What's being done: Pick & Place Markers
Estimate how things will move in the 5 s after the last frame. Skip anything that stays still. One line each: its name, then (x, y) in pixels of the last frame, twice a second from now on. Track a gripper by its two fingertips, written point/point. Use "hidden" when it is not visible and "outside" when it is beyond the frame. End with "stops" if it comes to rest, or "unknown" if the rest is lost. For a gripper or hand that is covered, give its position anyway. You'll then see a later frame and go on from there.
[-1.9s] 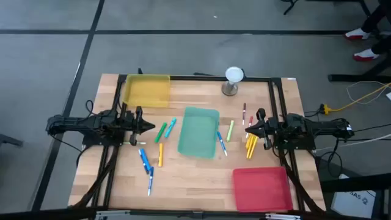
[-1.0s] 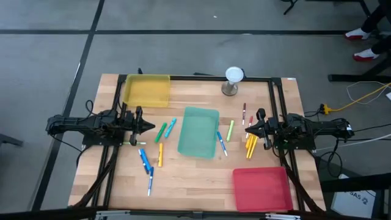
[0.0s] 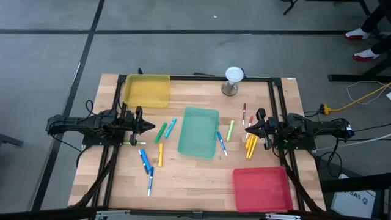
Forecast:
robot's right gripper: (245, 131)/(244, 130) (256, 122)/(256, 121) (280, 111)/(280, 110) (292, 102)/(292, 101) (283, 99)/(283, 98) (271, 106)/(271, 105) (262, 120)/(262, 119) (260, 126)/(259, 125) (260, 130)/(259, 129) (258, 132)/(258, 131) (261, 133)/(260, 133)

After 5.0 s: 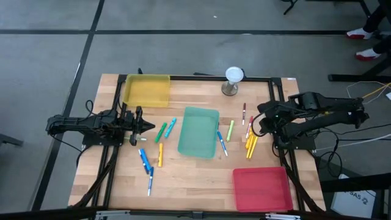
robot's right gripper: (261, 133)/(260, 133) (262, 134)/(262, 133) (265, 139)/(264, 138) (261, 144)/(260, 144) (259, 148)/(258, 148) (261, 148)/(260, 148) (262, 152)/(257, 148) (261, 150)/(255, 145) (260, 147)/(255, 142) (259, 148)/(254, 143) (258, 149)/(253, 145)

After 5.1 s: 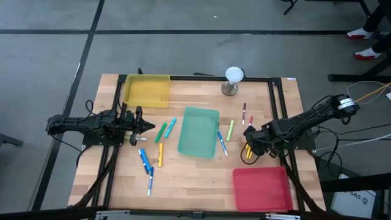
thin yellow marker: (250, 147) (248, 146) (248, 146) (248, 146) (249, 146) (249, 146) (249, 146) (249, 146) (245, 142) (235, 132) (222, 123)
robot's right gripper: (259, 149)/(253, 145) (258, 150)/(253, 146) (258, 150)/(253, 146) (258, 150)/(254, 147) (256, 149)/(255, 148) (257, 149)/(256, 148) (257, 149)/(256, 148) (257, 149)/(256, 148) (250, 147)/(249, 146) (235, 134)/(235, 133) (222, 125)/(221, 124)

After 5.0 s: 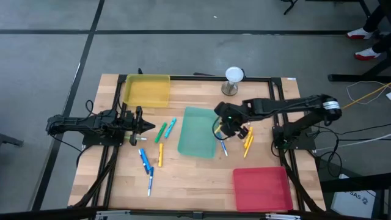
thin yellow marker: (222, 123) (208, 122) (201, 124) (199, 125) (198, 127) stops
robot's right gripper: (222, 125)/(221, 124) (208, 122)/(207, 122) (200, 124)/(199, 123) (201, 125)/(200, 124) (201, 125)/(199, 123) (201, 125)/(198, 122) (200, 129)/(198, 126) (204, 142)/(202, 138) (221, 145)/(219, 142) (236, 145)/(234, 142) (252, 144)/(250, 141)

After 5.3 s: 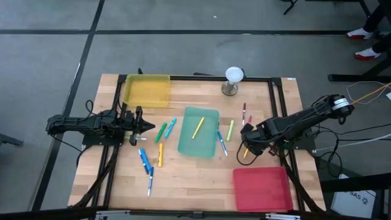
thin yellow marker: (249, 147) (249, 147) (249, 147) (249, 147) (249, 147) (248, 147) (248, 147) (245, 146) (232, 140) (219, 135) (208, 131)
robot's right gripper: (257, 145)/(254, 142) (253, 144)/(250, 141) (254, 144)/(251, 142) (253, 145)/(250, 143) (251, 144)/(248, 142) (250, 145)/(248, 143) (249, 145)/(248, 144) (247, 145)/(246, 144) (231, 142)/(230, 141) (215, 130)/(214, 129) (209, 129)/(208, 128)

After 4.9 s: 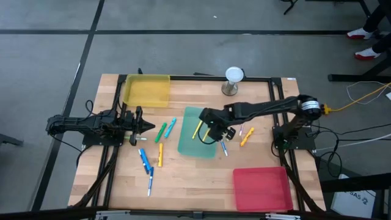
robot's right gripper: (211, 128)/(210, 128) (209, 129)/(207, 128) (210, 130)/(203, 125) (210, 130)/(205, 123) (217, 134)/(212, 127) (229, 136)/(223, 129) (245, 138)/(239, 132) (252, 138)/(246, 132) stops

